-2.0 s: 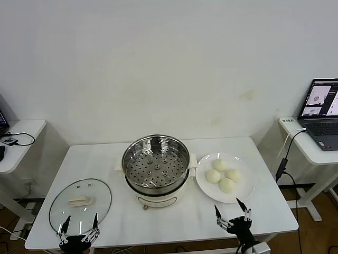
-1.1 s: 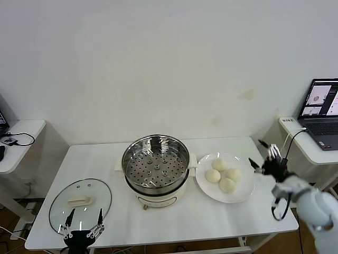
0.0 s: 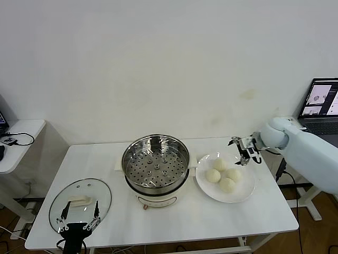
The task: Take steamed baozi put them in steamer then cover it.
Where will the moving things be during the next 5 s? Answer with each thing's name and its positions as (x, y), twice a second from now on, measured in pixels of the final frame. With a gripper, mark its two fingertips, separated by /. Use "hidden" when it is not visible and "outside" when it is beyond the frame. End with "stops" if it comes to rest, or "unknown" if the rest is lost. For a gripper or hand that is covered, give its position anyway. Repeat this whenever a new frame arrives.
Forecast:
white baozi: (220, 165) (220, 165) (220, 165) (220, 165) (219, 165) (219, 165) (219, 159) (214, 138) (190, 128) (165, 134) (156, 145)
robot's left gripper: (69, 202)/(96, 201) (65, 201)/(93, 200) (63, 202)/(90, 201) (63, 203)/(90, 202) (64, 204)/(91, 202) (63, 204)/(90, 202) (62, 204)/(90, 202) (63, 201)/(90, 200) (62, 199)/(89, 197) (57, 198)/(85, 196) (56, 199)/(84, 196)
robot's right gripper: (229, 147)/(235, 165) (227, 153)/(232, 169) (225, 157)/(229, 173) (222, 157)/(226, 173) (220, 159)/(223, 173) (220, 161)/(223, 171) (222, 155)/(224, 164) (217, 130)/(219, 141) (183, 119)/(187, 130) (157, 133)/(164, 142) (153, 144)/(162, 151)

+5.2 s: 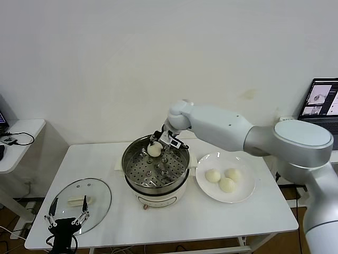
white baozi: (213, 176) (213, 176) (213, 176) (213, 176) (213, 176) (213, 176) (213, 176) (213, 176) (213, 176) (213, 172) (211, 156)
robot's left gripper: (56, 198)/(84, 196) (57, 199)/(84, 196) (57, 199)/(84, 196) (57, 195)/(84, 192) (54, 194)/(82, 192) (51, 194)/(79, 192) stops
robot's right gripper: (151, 147)/(160, 153) (149, 147)/(161, 153) (150, 138)/(167, 147) (183, 126)/(194, 143) (217, 140)/(224, 159) (222, 155)/(227, 173) (217, 165)/(222, 183) (214, 168)/(218, 185) (212, 170)/(216, 185) (214, 168)/(216, 180) (214, 149)/(216, 161)

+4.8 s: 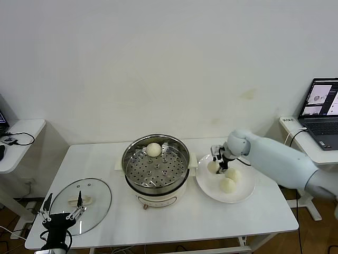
white baozi: (214, 167) (207, 139) (177, 147) (148, 154) (144, 157) (140, 160) (137, 163) stops
robot's left gripper: (51, 194)/(79, 191) (51, 191)/(79, 189) (47, 190)/(76, 188) (43, 191)/(72, 188) (43, 191)/(72, 188) (43, 192)/(72, 189) (43, 192)/(72, 189) (46, 193)/(75, 190) (47, 193)/(76, 191) (47, 194)/(76, 192) (45, 196)/(74, 193)
robot's right gripper: (215, 160)/(217, 172) (203, 131)/(206, 145) (169, 135)/(172, 150) (148, 150)/(150, 164) (140, 156)/(141, 169) (139, 154)/(141, 172) (160, 138)/(165, 156) (208, 140)/(216, 159) (232, 159)/(240, 178) (234, 174)/(241, 192) (228, 177)/(234, 195)

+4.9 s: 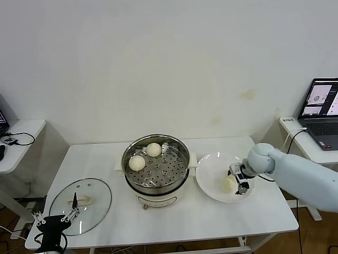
white baozi: (227, 185) (227, 185) (227, 185) (227, 182) (227, 174) (218, 154) (187, 148) (169, 160) (154, 175) stops
robot's right gripper: (229, 177)/(235, 195) (225, 176)/(231, 193) (224, 178)/(230, 193) (226, 179)/(230, 190) (227, 170)/(230, 182) (218, 149)/(222, 161) (184, 140)/(191, 153) (156, 161)/(166, 171) (150, 173)/(162, 181) (148, 176)/(163, 183) (145, 166)/(165, 176)

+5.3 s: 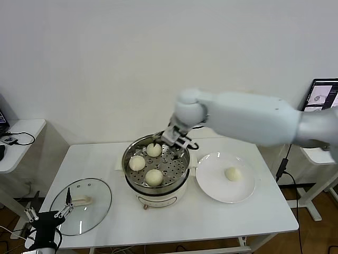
white baozi: (233, 174) (233, 174) (233, 174) (233, 174) (233, 174) (233, 174) (233, 174) (235, 168) (214, 158) (188, 148) (172, 151)
robot's right gripper: (157, 147)/(174, 161) (212, 139)/(221, 158) (241, 157)/(247, 175) (241, 165)/(246, 183) (236, 166)/(240, 184) (235, 168)/(238, 183) (234, 169)/(236, 181) (235, 165)/(238, 177) (228, 140)/(230, 153) (195, 134)/(196, 149) (169, 148)/(170, 161)

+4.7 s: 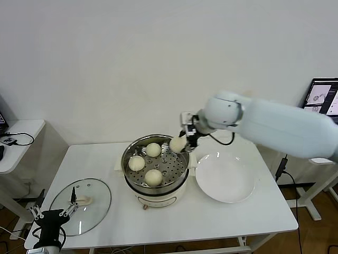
white baozi: (178, 144) (168, 156) (167, 159) stops
robot's left gripper: (43, 189)/(72, 187) (39, 190)/(69, 187) (40, 190)/(69, 187) (40, 190)/(69, 187) (39, 190)/(69, 186) (34, 188)/(64, 186) (44, 182)/(64, 191) (62, 193)/(68, 206) (72, 195)/(74, 208) (75, 189)/(77, 202) (75, 183)/(76, 197)
robot's right gripper: (181, 138)/(182, 153) (168, 152)/(168, 165) (172, 154)/(172, 167) (172, 147)/(171, 166) (179, 140)/(174, 159) (200, 128)/(185, 144) (259, 154)/(237, 160) (285, 173)/(260, 176) (289, 183)/(264, 185) (290, 189)/(264, 190) (287, 192)/(262, 193)

